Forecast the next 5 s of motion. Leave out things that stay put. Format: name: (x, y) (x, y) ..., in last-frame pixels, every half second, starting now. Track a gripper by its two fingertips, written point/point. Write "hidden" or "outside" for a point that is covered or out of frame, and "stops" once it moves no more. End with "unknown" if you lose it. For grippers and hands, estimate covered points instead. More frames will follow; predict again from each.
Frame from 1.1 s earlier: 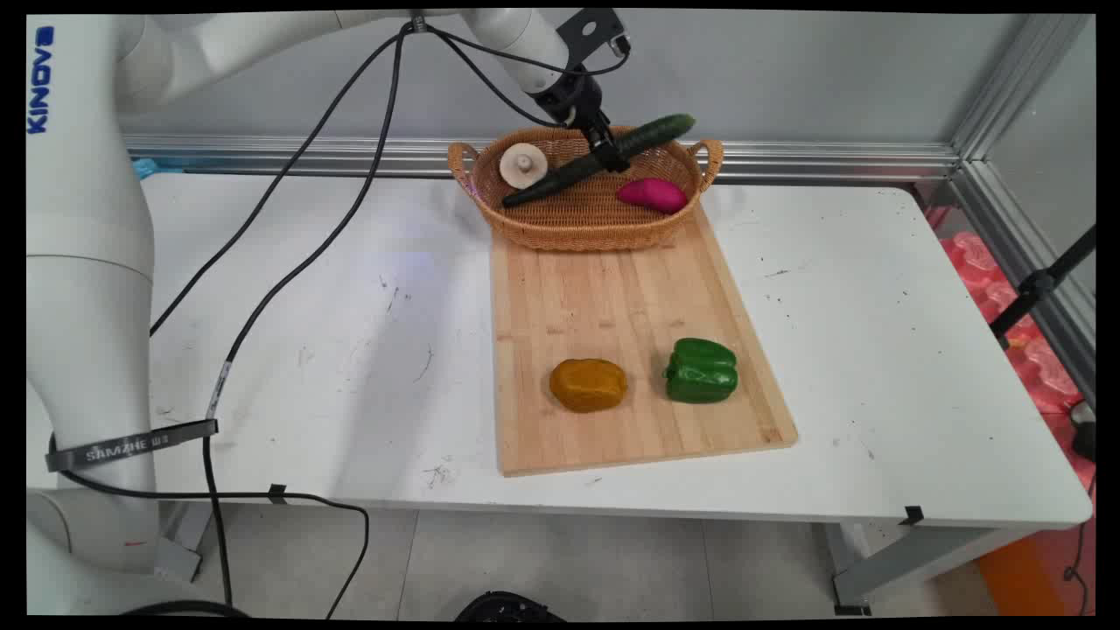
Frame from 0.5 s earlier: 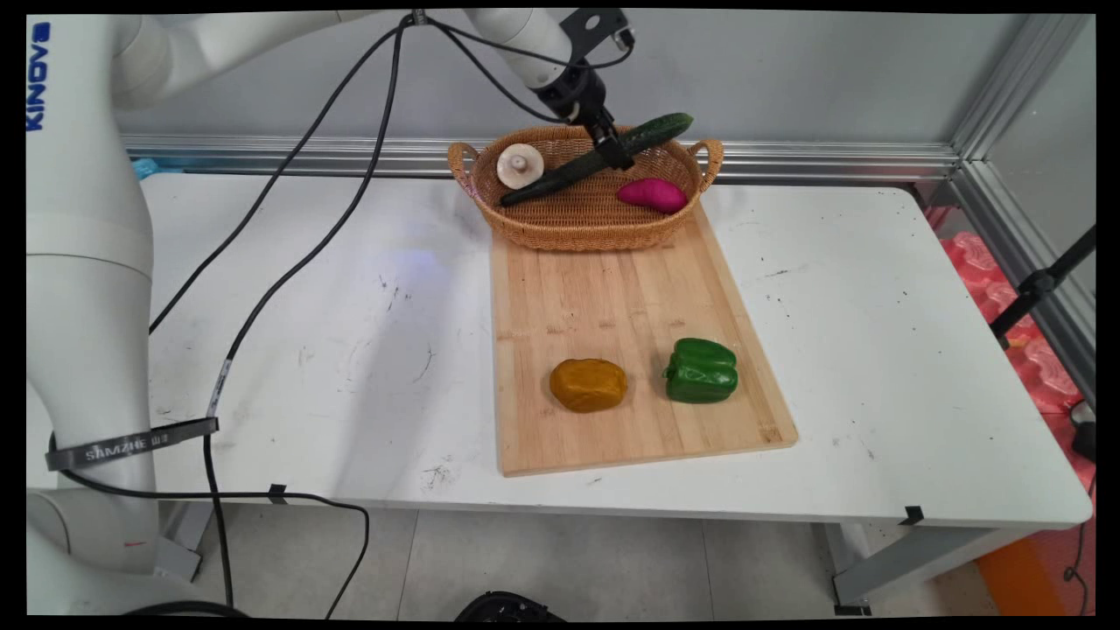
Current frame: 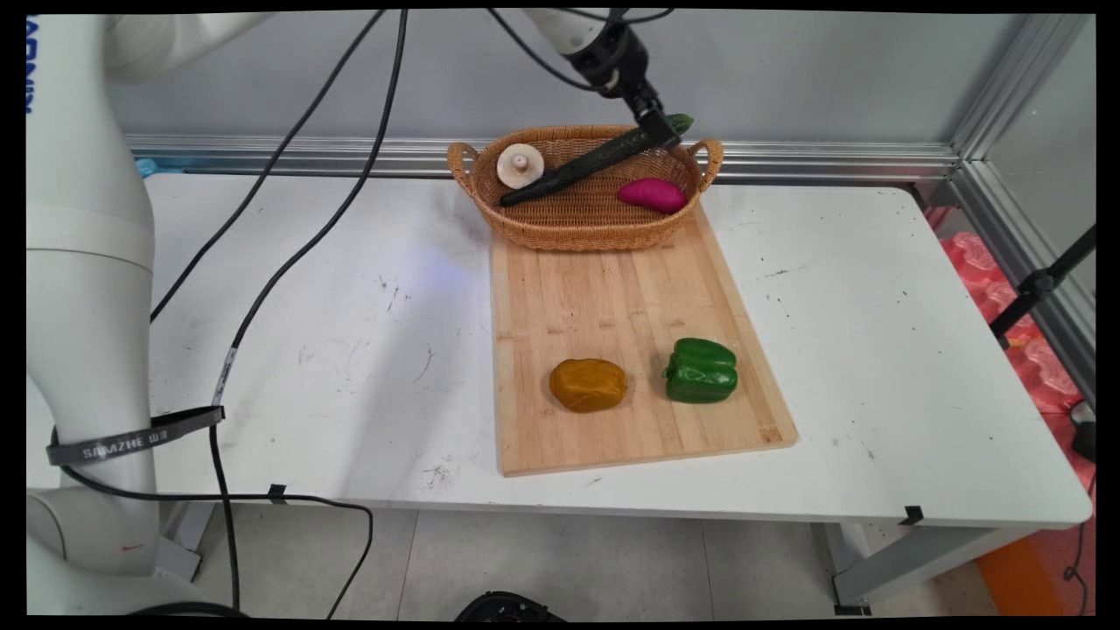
yellow-brown potato: (588, 385) (588, 385) (588, 385) (588, 385) (588, 385) (588, 385) (591, 386) (601, 385) (630, 334) (668, 218) (670, 178)
black robot gripper: (672, 147)/(658, 114) (695, 177)/(680, 135) (666, 246)/(655, 190) (616, 318)/(611, 252) (586, 372)/(587, 302) (574, 402)/(578, 333) (577, 413)/(579, 351) (590, 409)/(588, 362) (619, 357)/(614, 313) (661, 240)/(652, 198) (661, 200)/(653, 163)

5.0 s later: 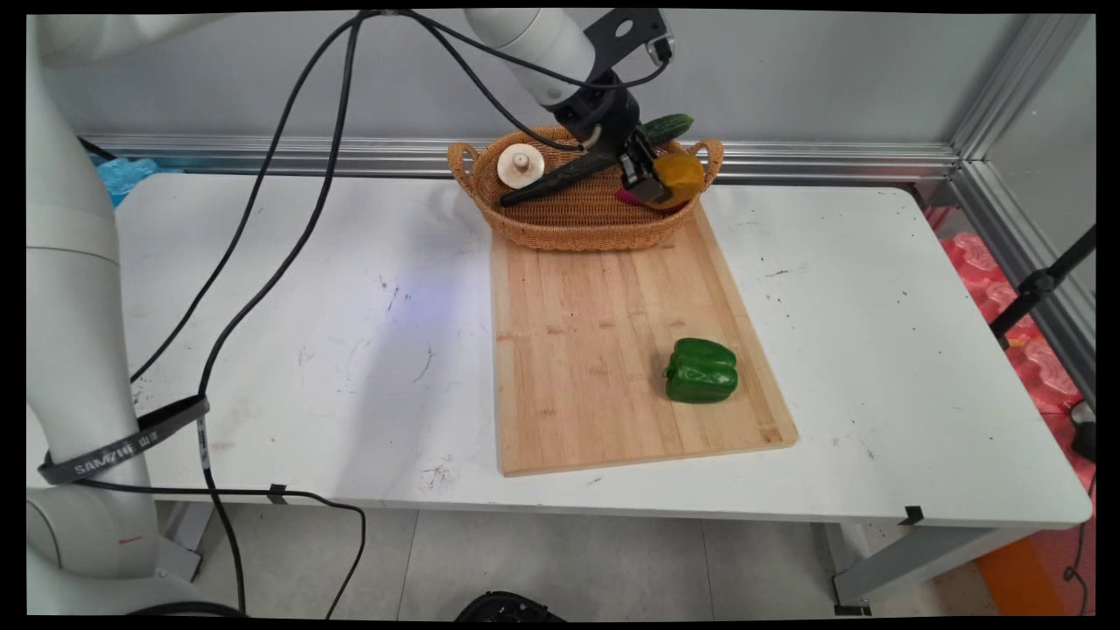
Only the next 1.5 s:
yellow-brown potato: (670, 178) (647, 180) (630, 191) (618, 202)
black robot gripper: (661, 200)/(653, 163) (640, 201)/(631, 164) (624, 211)/(618, 176) (619, 219)/(613, 179)

